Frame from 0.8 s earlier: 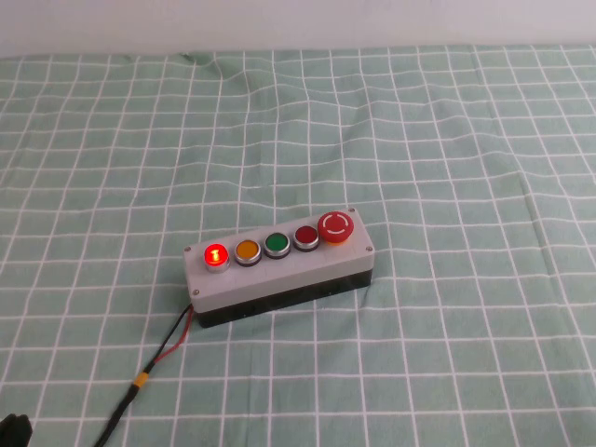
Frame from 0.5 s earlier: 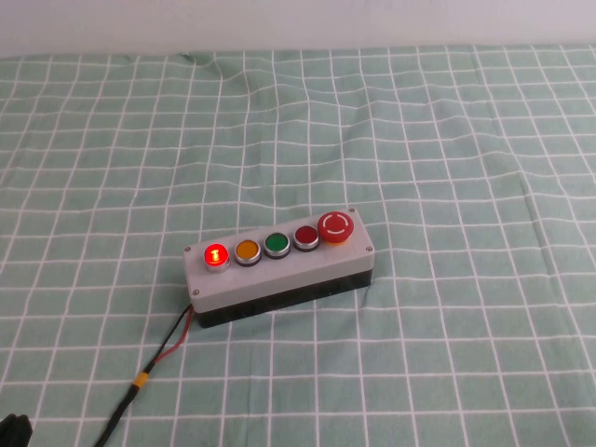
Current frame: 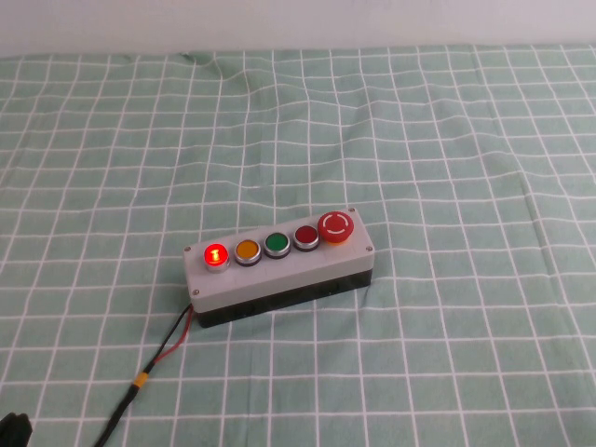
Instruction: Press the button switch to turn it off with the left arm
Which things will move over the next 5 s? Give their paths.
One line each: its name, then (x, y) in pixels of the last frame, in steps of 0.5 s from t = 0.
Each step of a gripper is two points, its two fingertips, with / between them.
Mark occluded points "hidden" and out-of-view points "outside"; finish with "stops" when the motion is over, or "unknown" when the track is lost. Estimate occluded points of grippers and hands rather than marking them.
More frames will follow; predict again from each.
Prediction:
robot's left gripper: (23, 428)/(23, 428) outside outside outside outside (139, 143)/(139, 143) (207, 226)/(207, 226) (213, 252)/(213, 252) (195, 156)/(195, 156) outside outside

